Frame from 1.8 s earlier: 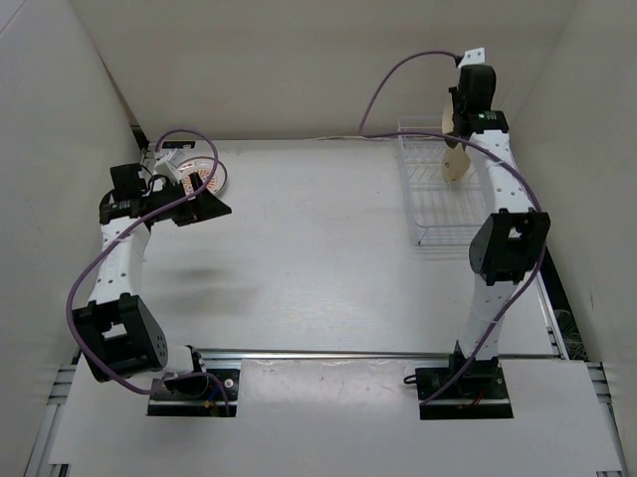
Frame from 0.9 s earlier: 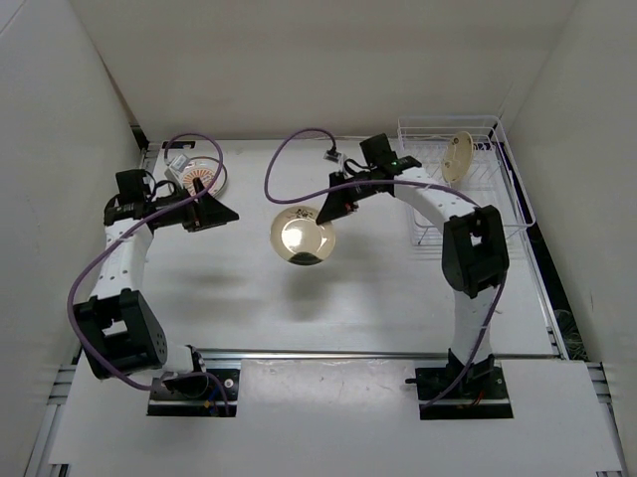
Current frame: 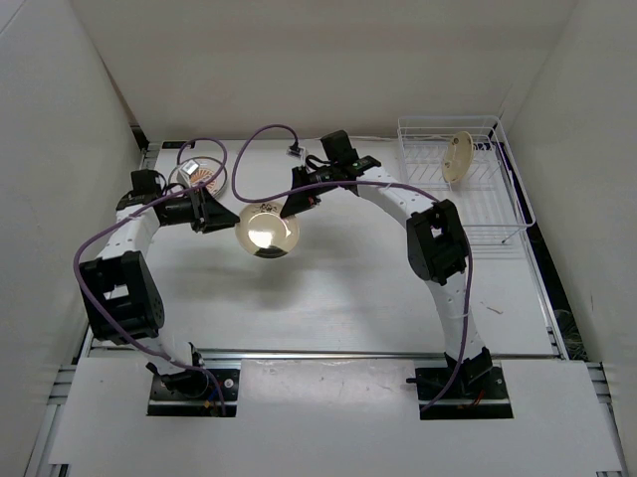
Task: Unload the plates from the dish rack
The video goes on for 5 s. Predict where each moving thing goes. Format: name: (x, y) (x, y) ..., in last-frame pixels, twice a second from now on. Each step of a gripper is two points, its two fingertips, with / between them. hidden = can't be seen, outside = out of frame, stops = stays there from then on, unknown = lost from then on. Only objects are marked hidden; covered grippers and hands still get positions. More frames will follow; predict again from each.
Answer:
beige plate with dark patch: (267, 229) (265, 228) (266, 196) (287, 174) (292, 183) (294, 191) stops
robot's left gripper: (236, 223)/(240, 218) (241, 219)/(241, 219) (243, 195)/(243, 194) (267, 168)/(268, 167) (275, 189)/(276, 188) (269, 186)/(285, 177) (260, 188)/(286, 186) (250, 159)/(278, 164) (252, 176)/(279, 182) (255, 183)/(281, 188) (255, 183)/(281, 189)
robot's right gripper: (280, 215)/(280, 215) (278, 214)/(278, 214) (309, 214)/(322, 216) (358, 236)/(373, 235) (382, 247)/(398, 250) (386, 242)/(402, 245) (445, 178)/(469, 179) (463, 151)/(474, 150) (468, 146)/(479, 145) (473, 148)/(478, 148) (474, 146)/(474, 146)

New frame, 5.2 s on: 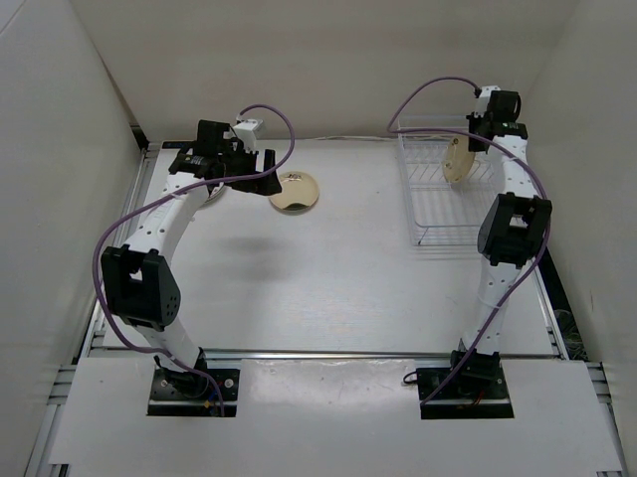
beige plate with small motifs: (459, 158) (456, 142) (413, 145) (342, 198) (316, 207) (304, 207) (295, 196) (295, 180) (288, 182) (293, 188) (288, 191)
robot's left gripper: (255, 183)/(281, 189) (255, 184)/(281, 190) (262, 187)/(286, 193) (285, 202)/(299, 206) (289, 210)/(300, 210) (291, 209)/(292, 209) (278, 197)/(280, 197) (276, 180)/(277, 179) (277, 188)/(278, 187) (276, 193)/(283, 186) (270, 196)/(285, 186)
robot's right gripper: (473, 146)/(473, 146) (488, 126)/(488, 126) (437, 132)/(437, 132) (345, 194)/(345, 194) (331, 191)/(331, 191) (323, 190)/(327, 190) (360, 186)/(370, 183) (409, 216)/(420, 213) (411, 238)/(422, 235) (408, 239)/(419, 237) (407, 245)/(418, 242)

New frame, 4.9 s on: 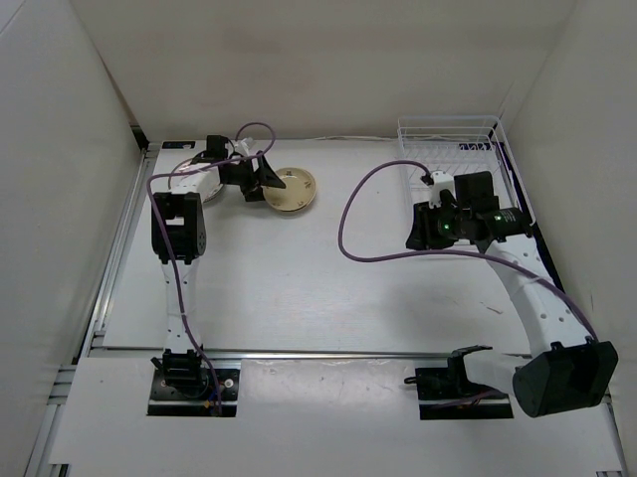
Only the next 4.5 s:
beige plate with dark patch: (291, 191) (284, 197) (276, 196) stops
beige plate with small motifs: (290, 189) (284, 195) (276, 194) stops
robot's left gripper: (272, 197)/(285, 186) (266, 195)/(285, 189) (259, 189)/(284, 187) (251, 183)/(277, 185) (253, 175)/(280, 180) (241, 170)/(269, 175) (155, 153)/(193, 149) (124, 255)/(162, 244) (125, 267)/(163, 254) (123, 269)/(160, 255)
robot's right gripper: (407, 244)/(418, 242) (406, 249)/(417, 246) (408, 248)/(419, 246) (407, 250)/(418, 248) (407, 252)/(418, 250) (410, 250)/(424, 248) (447, 209)/(483, 210) (443, 250)/(479, 247) (447, 260)/(485, 256) (449, 267)/(487, 264)

